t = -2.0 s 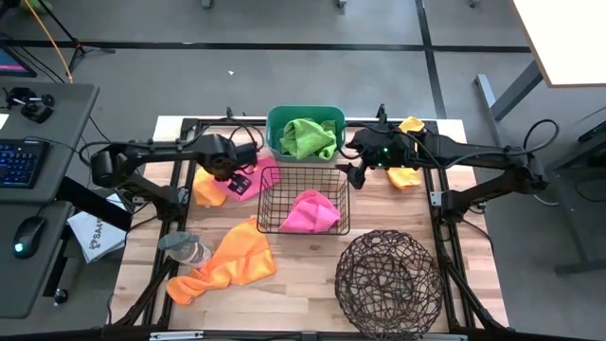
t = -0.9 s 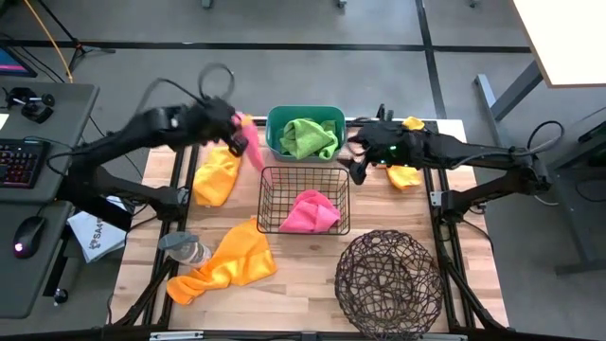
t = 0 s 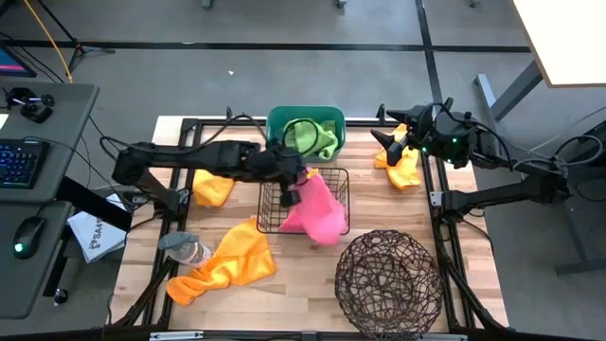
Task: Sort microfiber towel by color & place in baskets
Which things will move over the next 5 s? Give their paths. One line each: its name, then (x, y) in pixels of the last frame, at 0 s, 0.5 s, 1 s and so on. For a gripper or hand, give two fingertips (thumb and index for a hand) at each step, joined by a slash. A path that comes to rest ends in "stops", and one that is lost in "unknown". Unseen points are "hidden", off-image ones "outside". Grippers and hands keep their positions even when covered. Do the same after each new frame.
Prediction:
pink towel: (320, 208) (312, 196) (313, 201) stops
orange towel: (401, 159) (401, 159) (401, 159) (401, 159) (401, 159) (402, 160) (403, 162) (394, 159) (392, 191) (392, 233) (392, 275)
robot's left gripper: (302, 171)/(302, 171) (290, 180)/(290, 180) (314, 198)/(314, 199) (294, 184)/(294, 197) (267, 124)/(274, 138) (255, 124)/(264, 136) (256, 112)/(264, 124) (247, 97)/(256, 109) (246, 91)/(256, 102) stops
robot's right gripper: (371, 131)/(386, 114) (372, 133)/(386, 116) (371, 133)/(386, 117) (374, 146)/(391, 136) (384, 155)/(404, 150) (391, 154)/(410, 156) (391, 161)/(400, 161) (393, 144)/(393, 144) (415, 203)/(415, 203) (418, 273)/(418, 273) (385, 277)/(386, 275)

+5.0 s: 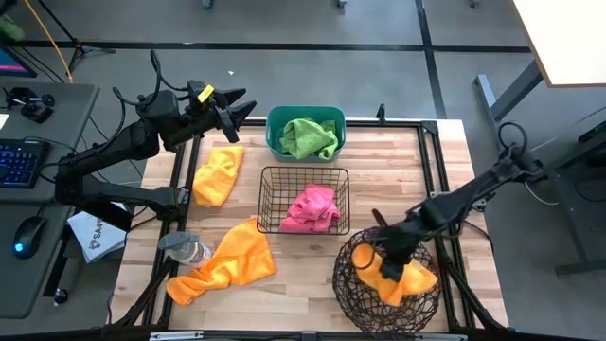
orange towel: (392, 275) (384, 279) (380, 282) stops
yellow-orange towel: (217, 177) (217, 177) (217, 177) (217, 177) (217, 177) (228, 173) (286, 171) (343, 187) (373, 247) (369, 263) (368, 267)
robot's left gripper: (246, 90)/(256, 102) (245, 90)/(255, 102) (229, 112)/(243, 121) (206, 167)/(221, 172) (211, 172)/(225, 174) (228, 169)/(228, 169) (241, 108)/(241, 108) (335, 185)/(335, 185) (374, 253)/(374, 254) (374, 258)/(374, 266) (372, 262)/(367, 280)
robot's right gripper: (385, 277)/(386, 275) (390, 285)/(393, 272) (369, 237)/(376, 221) (363, 214)/(370, 200) (363, 215)/(370, 200) (364, 224)/(370, 210) (373, 165)/(380, 148) (390, 136)/(401, 123) (390, 137)/(402, 122) (389, 135)/(401, 122) (378, 183)/(387, 172)

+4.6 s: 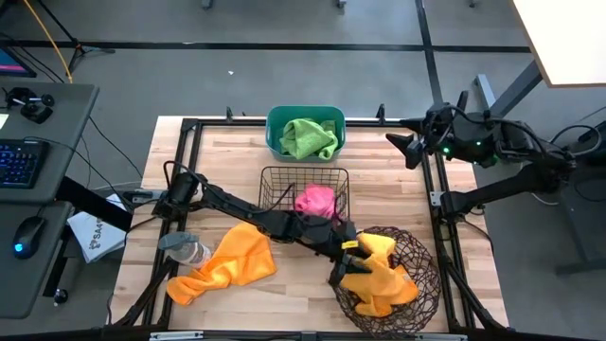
orange towel: (228, 263) (228, 263) (228, 263) (228, 263) (228, 263) (226, 263) (273, 244) (323, 224) (384, 245) (381, 263) (381, 267)
robot's left gripper: (373, 262)/(372, 273) (370, 261)/(365, 279) (332, 236)/(328, 253) (249, 260)/(253, 274) (237, 258)/(239, 273) (234, 265)/(235, 276) (245, 258)/(245, 258) (306, 226)/(306, 226) (375, 248)/(375, 248) (383, 271)/(383, 274) (372, 265)/(370, 281)
robot's right gripper: (387, 136)/(399, 123) (378, 203)/(387, 191) (374, 257)/(381, 243) (370, 251)/(378, 237) (369, 250)/(377, 236) (368, 250)/(376, 236) (364, 258)/(366, 244) (384, 217)/(376, 203) (402, 179)/(397, 165) stops

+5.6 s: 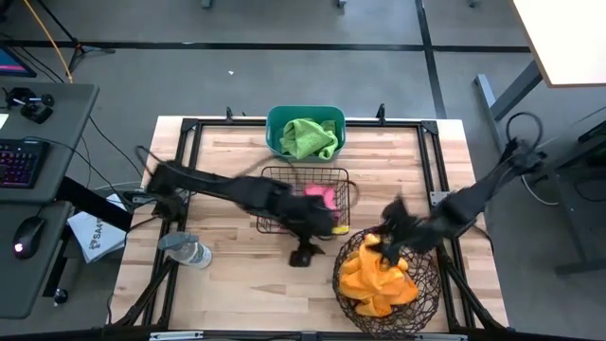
robot's left gripper: (327, 235)/(324, 253) (282, 182)/(284, 199) (249, 176)/(250, 188) (242, 185)/(242, 186) (238, 179)/(239, 180) (239, 179)/(239, 180) (240, 182)/(240, 183) (241, 183)/(241, 184) (241, 183)/(241, 184) (239, 183)/(239, 184) (235, 180)/(235, 180)
robot's right gripper: (367, 245)/(374, 230) (379, 262)/(386, 247) (378, 229)/(383, 219) (384, 201)/(388, 195) (395, 197)/(396, 197) (401, 189)/(401, 189) (390, 190)/(390, 190) (379, 198)/(379, 198) stops

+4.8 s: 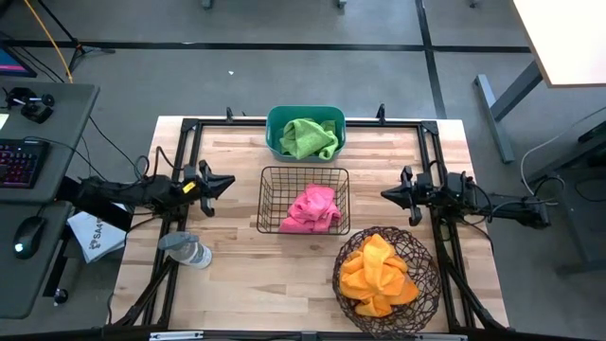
human hand: outside outside outside outside (2, 276)/(21, 264) (3, 264)/(22, 248) (5, 249)/(24, 229) (6, 241)/(25, 218) stops
robot's left gripper: (235, 179)/(235, 179) (236, 181)/(236, 181) (238, 201)/(238, 202) stops

